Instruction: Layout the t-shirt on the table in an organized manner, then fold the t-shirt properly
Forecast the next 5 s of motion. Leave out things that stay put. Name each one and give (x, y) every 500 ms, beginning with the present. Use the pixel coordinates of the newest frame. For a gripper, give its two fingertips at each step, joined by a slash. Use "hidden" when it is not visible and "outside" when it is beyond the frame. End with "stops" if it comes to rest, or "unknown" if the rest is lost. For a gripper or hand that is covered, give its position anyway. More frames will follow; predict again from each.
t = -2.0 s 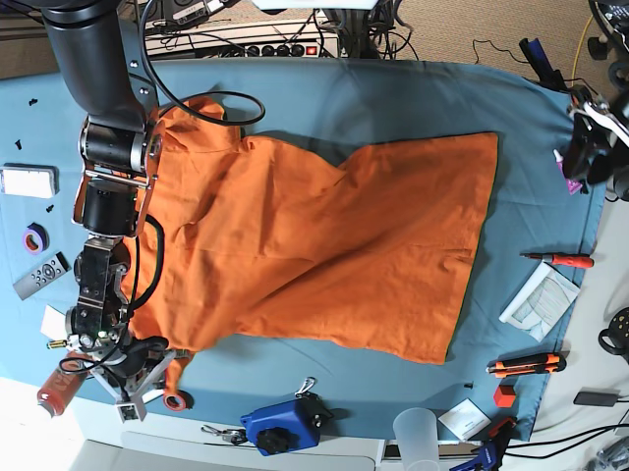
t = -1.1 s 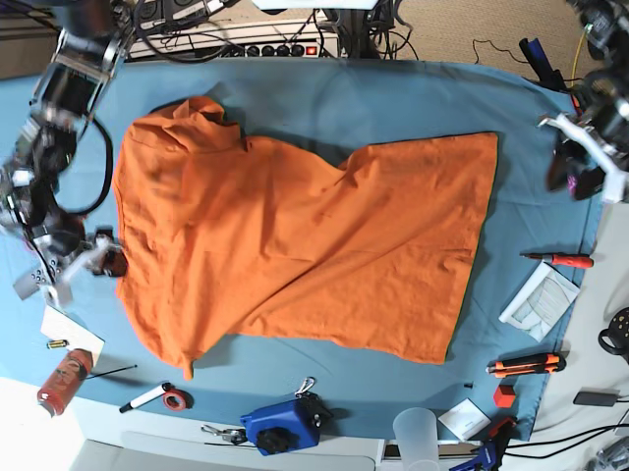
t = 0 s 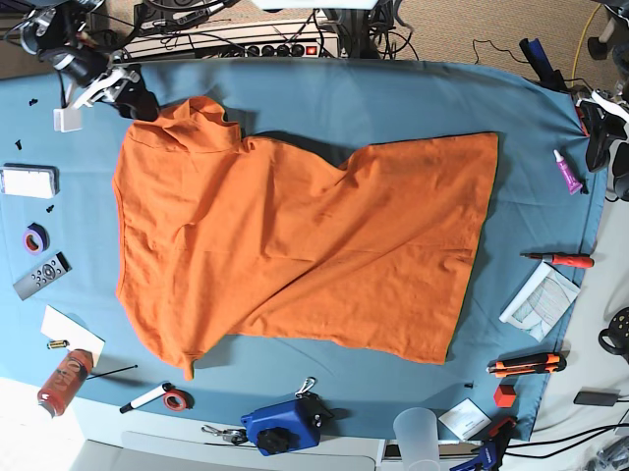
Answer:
orange t-shirt: (293, 241) (293, 241) (292, 241) (290, 239) (287, 235) (286, 235) (290, 230) (298, 226) (298, 233) (298, 240) (297, 243)
robot's left gripper: (618, 176)/(596, 172) (619, 176)/(596, 172) (615, 179)/(592, 174) (531, 146)/(511, 138) (500, 163)/(476, 164) (484, 154)/(473, 156) (496, 142)/(495, 142) (513, 112)/(512, 112) (520, 121)/(520, 121) (523, 186)/(523, 186) (502, 209)/(501, 209)
robot's right gripper: (161, 108)/(148, 108) (172, 118)/(160, 114) (196, 118)/(195, 117) (144, 104)/(143, 104) (119, 111)/(118, 111) (113, 113)/(113, 113) (121, 131)/(120, 131) (91, 121)/(91, 121) (90, 126)/(89, 126) (119, 169)/(119, 169) (113, 219)/(112, 219)

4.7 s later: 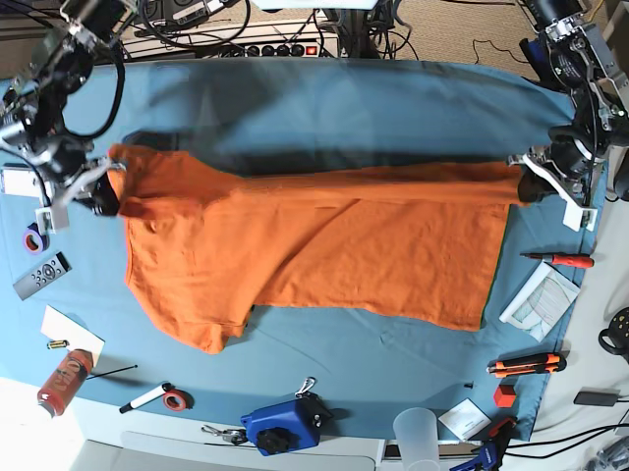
orange t-shirt: (298, 242) (296, 244) (294, 245) (293, 246) (293, 246) (293, 246) (293, 246) (293, 246) (288, 231) (291, 197) (291, 191)
robot's left gripper: (528, 203)/(527, 203) (505, 228)/(505, 227) (513, 252)/(487, 247) (562, 241)/(536, 240) (582, 192)/(557, 191) (582, 192)/(557, 192) (535, 207)/(514, 209) (510, 208)/(500, 211) (514, 190)/(513, 190) (528, 148)/(526, 148) (540, 146)/(522, 146)
robot's right gripper: (119, 201)/(118, 201) (106, 227)/(105, 227) (119, 230)/(104, 231) (50, 230)/(38, 227) (80, 160)/(65, 154) (137, 170)/(124, 166) (145, 173)/(132, 170) (143, 171)/(134, 169) (100, 169)/(98, 168) (99, 130)/(97, 130) (100, 130)/(93, 128)

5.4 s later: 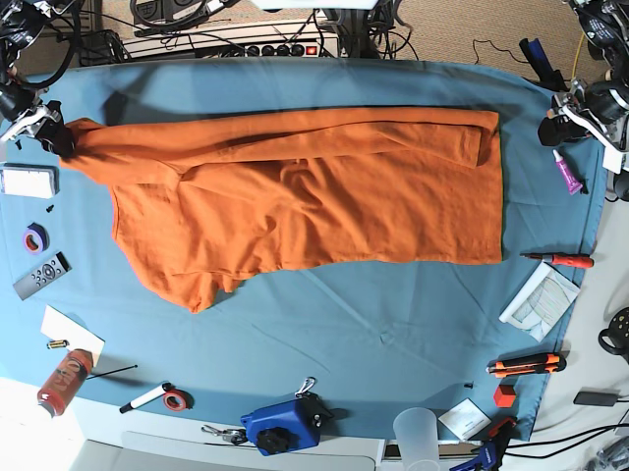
orange t-shirt: (287, 193) (289, 192) (289, 192) (289, 192) (290, 192) (294, 188) (295, 187) (297, 187) (297, 186) (299, 185) (308, 181)
robot's left gripper: (565, 145)/(548, 147) (560, 149)/(543, 151) (514, 134)/(497, 133) (506, 122)/(488, 120) (495, 130)/(482, 132) (515, 127)/(514, 127) (533, 123)/(514, 123) (563, 176)/(540, 174) (556, 209)/(531, 206) stops
robot's right gripper: (76, 144)/(69, 143) (98, 127)/(87, 125) (64, 133)/(54, 129) (38, 134)/(29, 130) (38, 134)/(29, 130) (35, 146)/(26, 142) (30, 158)/(21, 154) (48, 238)/(34, 236) (141, 287)/(125, 288) (154, 255)/(153, 255) (164, 211)/(162, 212)

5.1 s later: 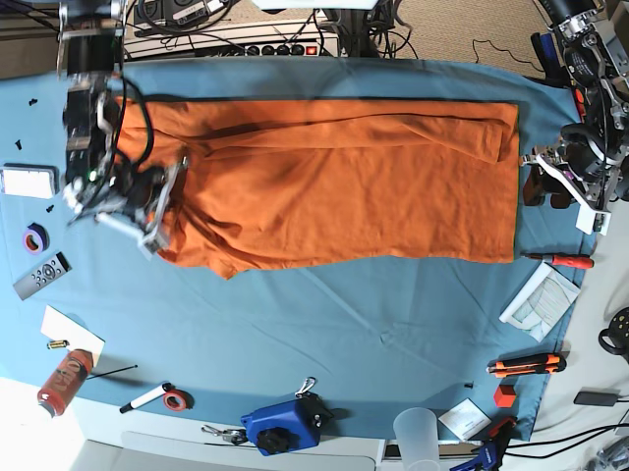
orange t-shirt: (310, 181) (310, 181) (310, 181) (311, 181) (312, 181) (312, 181) (307, 187) (301, 185) (296, 175) (285, 152) (282, 147)
robot's left gripper: (556, 210)/(531, 208) (556, 210)/(531, 208) (556, 210)/(531, 208) (547, 208)/(523, 207) (533, 250)/(509, 245) (510, 273)/(488, 262) (503, 265)/(500, 264) (521, 254)/(519, 253) (520, 209)/(517, 208) (503, 182)/(500, 181) (502, 174)/(499, 173)
robot's right gripper: (170, 193)/(169, 194) (176, 184)/(168, 190) (136, 247)/(112, 253) (184, 239)/(165, 239) (192, 240)/(177, 240) (191, 239)/(176, 240) (178, 270)/(176, 270) (166, 299)/(164, 299) (135, 244)/(133, 245) (108, 176)/(106, 176) (110, 171)/(108, 171)

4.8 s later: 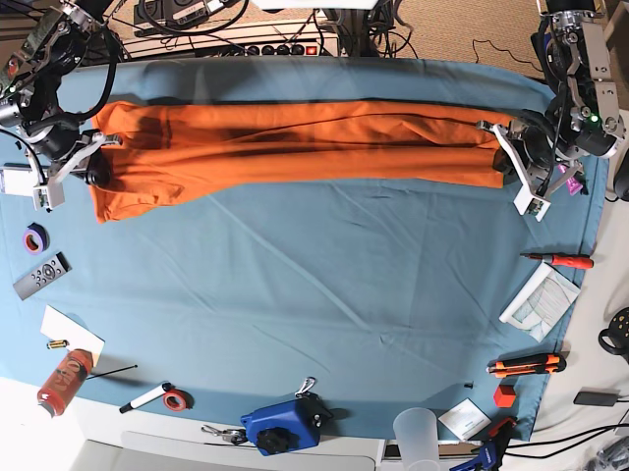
orange t-shirt: (283, 148) (281, 145) (279, 145) (278, 145) (328, 154) (340, 156) (319, 154) (312, 153) (310, 152) stops
robot's left gripper: (502, 174)/(499, 173) (514, 178)/(488, 169) (501, 164)/(473, 160) (480, 162)/(476, 161) (558, 202)/(555, 202) (547, 191)/(543, 190) (446, 187)/(442, 185) (377, 183)/(372, 180) (385, 214)/(355, 199) (431, 166)/(404, 156) (424, 180)/(398, 171)
robot's right gripper: (110, 171)/(108, 171) (113, 162)/(107, 163) (121, 158)/(105, 160) (119, 168)/(103, 169) (107, 193)/(90, 194) (100, 207)/(83, 208) (100, 208)/(83, 208) (100, 208)/(83, 209) (99, 209)/(82, 209) (103, 213)/(87, 214) (113, 201)/(85, 202)

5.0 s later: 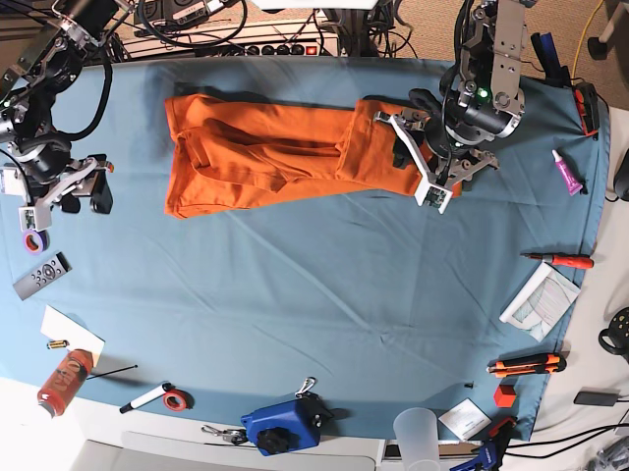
orange t-shirt: (307, 152) (307, 152) (296, 156) (284, 159) (273, 163) stops
robot's left gripper: (424, 180)/(398, 171) (424, 179)/(398, 169) (424, 179)/(398, 170) (424, 179)/(398, 170) (423, 179)/(397, 170) (423, 179)/(397, 170) (423, 179)/(397, 170) (423, 179)/(397, 170) (420, 184)/(391, 172) (380, 161)/(349, 139) (331, 156)/(305, 131)
robot's right gripper: (113, 201)/(85, 202) (153, 176)/(131, 177) (226, 150)/(210, 154) (220, 150)/(217, 151) (164, 180)/(161, 180) (176, 176)/(162, 179) (131, 179)/(111, 180) (171, 178)/(150, 178) (198, 178)/(179, 178) stops

